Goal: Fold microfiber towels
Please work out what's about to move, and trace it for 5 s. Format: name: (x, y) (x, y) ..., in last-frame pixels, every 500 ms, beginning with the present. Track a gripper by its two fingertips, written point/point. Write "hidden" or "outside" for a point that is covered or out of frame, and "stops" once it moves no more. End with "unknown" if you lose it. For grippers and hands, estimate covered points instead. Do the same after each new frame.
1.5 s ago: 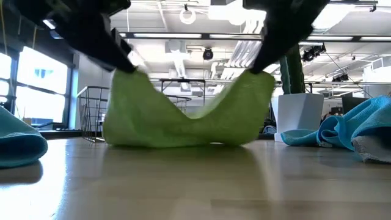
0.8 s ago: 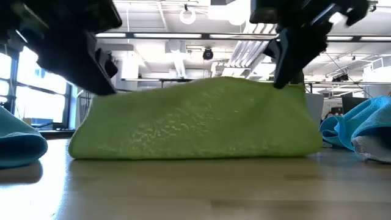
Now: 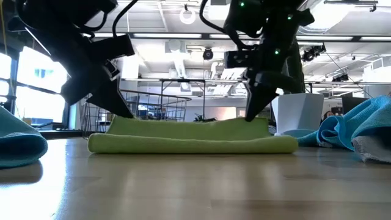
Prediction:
green microfiber towel: (193, 137) (190, 139) (186, 142) (187, 143) (187, 144) (192, 144) (195, 144) (196, 144) (197, 144) (205, 144) (229, 139)
robot's left gripper: (131, 115)/(131, 115) (132, 118)/(132, 118) (132, 116)/(132, 116) (135, 106)/(134, 114) (121, 133)/(115, 137) (117, 145)/(114, 145) (118, 146)/(116, 146) (118, 145)/(116, 146) (121, 144)/(119, 144) (125, 140)/(124, 140) (128, 108)/(125, 102)
robot's right gripper: (246, 121)/(246, 121) (240, 120)/(239, 119) (241, 125)/(240, 123) (248, 128)/(247, 127) (271, 135)/(271, 133) (288, 143)/(292, 143) (261, 134)/(270, 141) (254, 143)/(268, 152) (248, 141)/(259, 149) (259, 149)/(260, 150) (290, 141)/(290, 141)

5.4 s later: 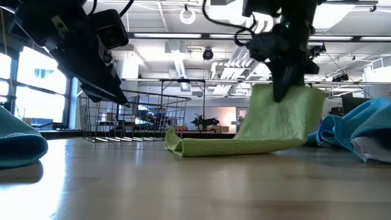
green microfiber towel: (261, 129) (241, 126) (225, 129) (212, 130) (206, 131) (201, 133) (194, 142) stops
robot's left gripper: (124, 98)/(119, 91) (119, 96)/(112, 90) (125, 97)/(118, 93) (127, 105)/(123, 105) (130, 103)/(127, 104) (130, 103)/(127, 104) (129, 103)/(126, 104) (139, 92)/(136, 92) (135, 95)/(128, 92) stops
robot's right gripper: (276, 102)/(276, 102) (247, 106)/(247, 106) (217, 109)/(217, 109) (197, 118)/(197, 118) (190, 120)/(190, 120) (180, 114)/(181, 115) (170, 108)/(182, 116) (217, 128)/(218, 129) (227, 131)/(222, 127) (231, 147)/(224, 141) (208, 147)/(198, 137)

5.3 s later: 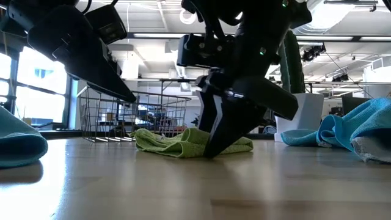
green microfiber towel: (193, 143) (192, 143) (191, 137) (180, 121) (164, 106) (159, 103) (160, 103) (159, 86) (157, 65) (149, 82) (152, 103)
robot's left gripper: (134, 97)/(128, 91) (130, 95)/(120, 84) (125, 82)/(106, 76) (143, 67)/(130, 72) (157, 64)/(152, 68) (150, 92)/(142, 95) (153, 89)/(153, 89) (163, 76)/(163, 76) (162, 47)/(162, 47) (144, 72)/(144, 72) (158, 91)/(158, 91)
robot's right gripper: (205, 163)/(197, 150) (196, 158)/(196, 154) (196, 144)/(196, 144) (178, 103)/(178, 103) (162, 78)/(162, 78) (162, 72)/(162, 72) (164, 73)/(164, 73) (200, 49)/(202, 52) (220, 26)/(222, 27) (219, 34)/(222, 34) (219, 34)/(222, 34)

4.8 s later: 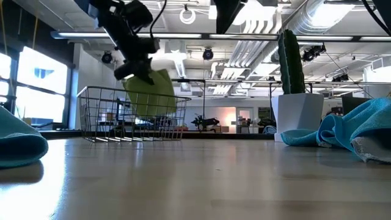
green microfiber towel: (150, 93) (154, 115) (145, 121) (140, 125) (139, 125) (136, 134) stops
robot's left gripper: (152, 82)/(152, 82) (157, 103)/(157, 103) (140, 113)/(139, 114) (132, 116)/(128, 117) (128, 108)/(123, 112) (125, 93)/(121, 95) (116, 54)/(109, 48) (12, 82)/outside outside outside outside
robot's right gripper: (219, 35)/(222, 34) (219, 34)/(222, 34) (218, 34)/(222, 34) (218, 34)/(221, 34) (219, 34)/(221, 34) (219, 35)/(222, 34) (220, 32)/(221, 31) (212, 17)/(214, 19) (168, 17)/(173, 19) (4, 61)/(32, 61) (12, 136)/(37, 125)

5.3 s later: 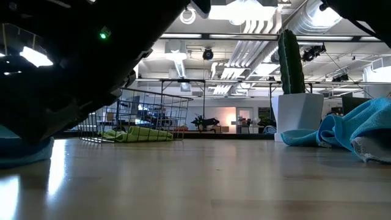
blue microfiber towel: (16, 142) (19, 142) (48, 129) (117, 97) (149, 87) (155, 88) (160, 90) (162, 90) (164, 98) (166, 108) (157, 117)
robot's left gripper: outside outside outside outside outside outside (164, 19)/(160, 7) (160, 26)/(159, 17) (157, 17)/(157, 16) (149, 32)/(149, 32) (105, 67)/(105, 67)
robot's right gripper: (31, 136)/(51, 126) (35, 155)/(47, 150) (81, 132)/(81, 132) (169, 8)/(169, 8) outside (181, 9)/(181, 9) (177, 6)/(177, 6) (177, 7)/(177, 7) (179, 8)/(179, 8) (196, 20)/(197, 22) (184, 57)/(184, 54)

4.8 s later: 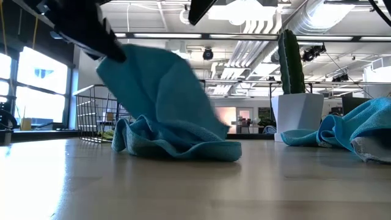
blue microfiber towel: (168, 114) (143, 121) (133, 118) (125, 117) (124, 114) (124, 115) (124, 115) (125, 117) (143, 119) (172, 105) (194, 73)
robot's left gripper: (123, 57)/(123, 57) (76, 77)/(76, 77) (68, 74)/(68, 74) (53, 73)/(52, 73) (57, 65)/(57, 65) (55, 66)/(55, 66) (55, 66)/(55, 66) (55, 67)/(55, 67) (75, 71)/(75, 71) (136, 31)/(136, 31) outside
robot's right gripper: (191, 24)/(192, 26) (203, 78)/(202, 72) (231, 124)/(230, 116) (198, 91)/(198, 96) (184, 110)/(185, 117) (181, 127)/(178, 135) (177, 132)/(175, 138) (182, 142)/(182, 143) (203, 133)/(203, 133) (233, 79)/(233, 79) (247, 26)/(247, 26)

